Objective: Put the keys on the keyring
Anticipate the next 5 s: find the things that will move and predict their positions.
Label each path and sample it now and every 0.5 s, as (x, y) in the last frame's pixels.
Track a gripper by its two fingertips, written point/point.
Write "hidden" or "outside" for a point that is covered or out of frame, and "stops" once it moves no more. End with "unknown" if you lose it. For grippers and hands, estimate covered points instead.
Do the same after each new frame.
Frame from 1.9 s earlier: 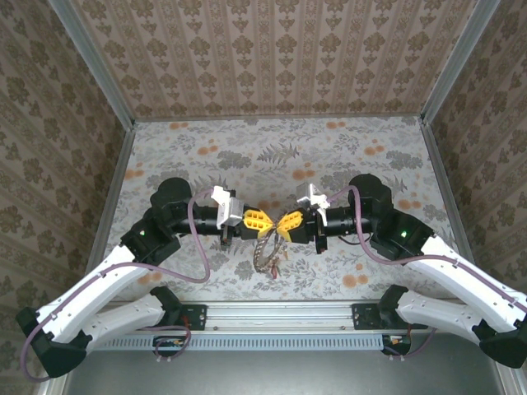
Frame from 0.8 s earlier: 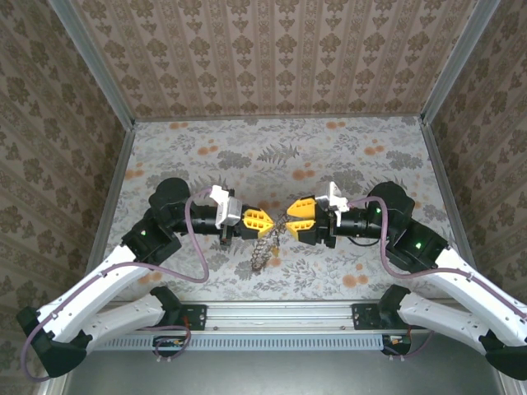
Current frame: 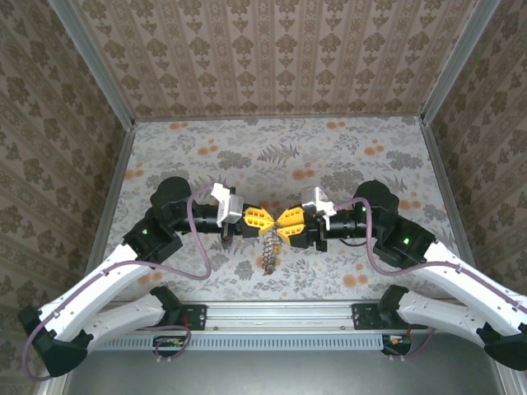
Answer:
robot's left gripper: (273, 223)/(273, 223) (274, 220)/(274, 221) (270, 212)/(272, 225) (272, 217)/(273, 227) (278, 222)/(278, 225) (271, 224)/(271, 224) (272, 220)/(272, 221) (272, 218)/(272, 218) (272, 221)/(272, 221) stops
robot's right gripper: (277, 232)/(277, 223) (278, 225)/(278, 225) (280, 223)/(280, 222) (281, 226)/(282, 226) (281, 227)/(281, 227) (282, 232)/(284, 223) (286, 231)/(288, 221) (280, 228)/(280, 223) (278, 227)/(279, 226) stops

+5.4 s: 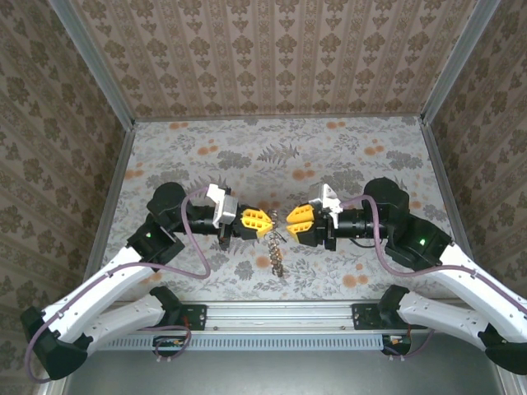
robot's left gripper: (271, 225)/(271, 225) (271, 227)/(271, 227) (272, 226)/(272, 227) (274, 222)/(274, 222) (264, 210)/(267, 223) (269, 212)/(271, 225) (273, 212)/(274, 224) (275, 214)/(276, 223) (275, 218)/(275, 223) (273, 222)/(273, 223) (270, 219)/(270, 219)
robot's right gripper: (286, 228)/(288, 219) (284, 231)/(284, 221) (278, 228)/(278, 219) (278, 223)/(278, 222) (281, 216)/(281, 215) (280, 223)/(280, 222) (278, 222)/(278, 221) (278, 224)/(278, 224) (279, 224)/(279, 224) (277, 227)/(278, 223) (282, 234)/(284, 225)

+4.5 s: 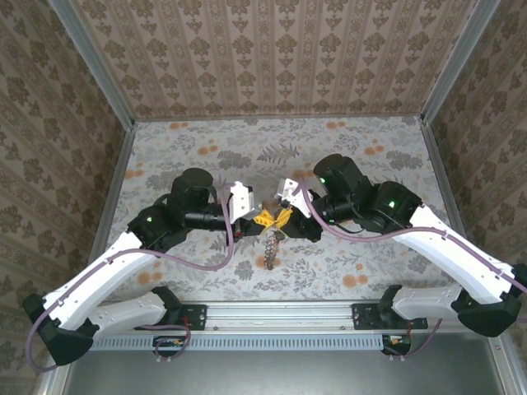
large metal keyring with tagged keys: (273, 244) (271, 244) (269, 244) (269, 244) (270, 240) (274, 237) (277, 236) (280, 235) (273, 240) (273, 242) (277, 243)
robot's left gripper: (272, 222)/(273, 223) (270, 219)/(270, 219) (269, 221)/(269, 221) (270, 219)/(270, 220) (270, 219)/(270, 219) (272, 219)/(272, 220) (269, 209)/(270, 215) (267, 203)/(269, 212) (274, 210)/(275, 221) (274, 212)/(275, 223) (274, 217)/(275, 227)
robot's right gripper: (277, 227)/(278, 223) (282, 234)/(284, 225) (286, 232)/(286, 223) (280, 227)/(280, 218) (277, 226)/(277, 218) (273, 222)/(274, 215) (275, 214)/(275, 214) (281, 214)/(282, 214) (278, 219)/(278, 218) (279, 221)/(279, 221) (278, 224)/(278, 223)

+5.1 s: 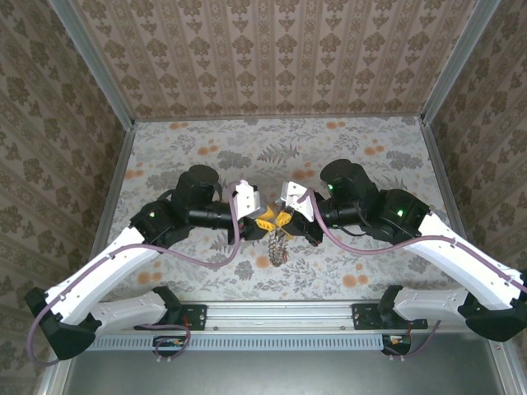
large metal keyring with tagged keys: (278, 243) (276, 246) (267, 236) (273, 242) (275, 245) (270, 240) stops
robot's left gripper: (273, 217)/(274, 227) (274, 225)/(274, 226) (269, 221)/(269, 221) (269, 223)/(269, 224) (269, 223)/(269, 223) (269, 223)/(269, 223) (265, 210)/(265, 221) (273, 212)/(274, 221) (272, 219)/(272, 220) stops

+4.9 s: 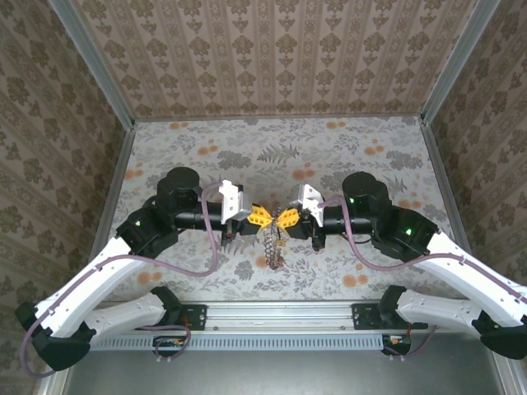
large metal keyring with tagged keys: (273, 240) (270, 239) (266, 241) (262, 244) (260, 244) (259, 244) (269, 243) stops
robot's right gripper: (277, 224)/(277, 223) (279, 227)/(279, 226) (276, 226)/(276, 225) (272, 225)/(272, 225) (270, 228)/(270, 228) (270, 229)/(270, 228) (276, 229)/(277, 217) (277, 222)/(280, 210) (277, 226)/(279, 211) (277, 228)/(279, 216) (274, 221)/(274, 221)

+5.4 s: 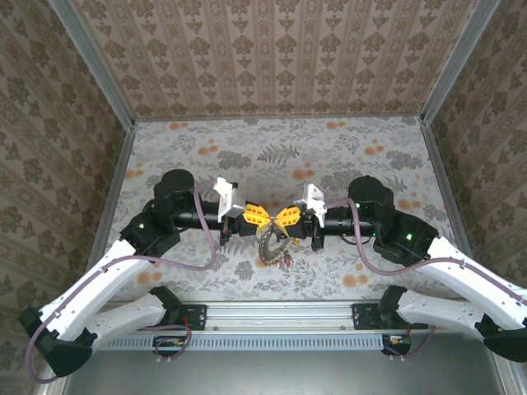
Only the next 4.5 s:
large metal keyring with tagged keys: (273, 244) (272, 244) (271, 244) (270, 244) (271, 241) (264, 233) (265, 224) (269, 218) (269, 212) (268, 208)
robot's left gripper: (269, 219)/(269, 221) (264, 208)/(266, 219) (270, 216)/(271, 226) (269, 222)/(269, 222) (264, 220)/(264, 221) (263, 213)/(263, 213) (256, 205)/(257, 205) (271, 178)/(271, 178) (267, 183)/(273, 186) (223, 173)/(250, 182)
robot's right gripper: (276, 221)/(276, 220) (275, 222)/(276, 221) (276, 223)/(276, 222) (274, 227)/(275, 220) (276, 231)/(277, 220) (278, 229)/(282, 214) (299, 205)/(323, 185) (311, 202)/(338, 186) (315, 191)/(345, 179) (350, 179)/(382, 179)

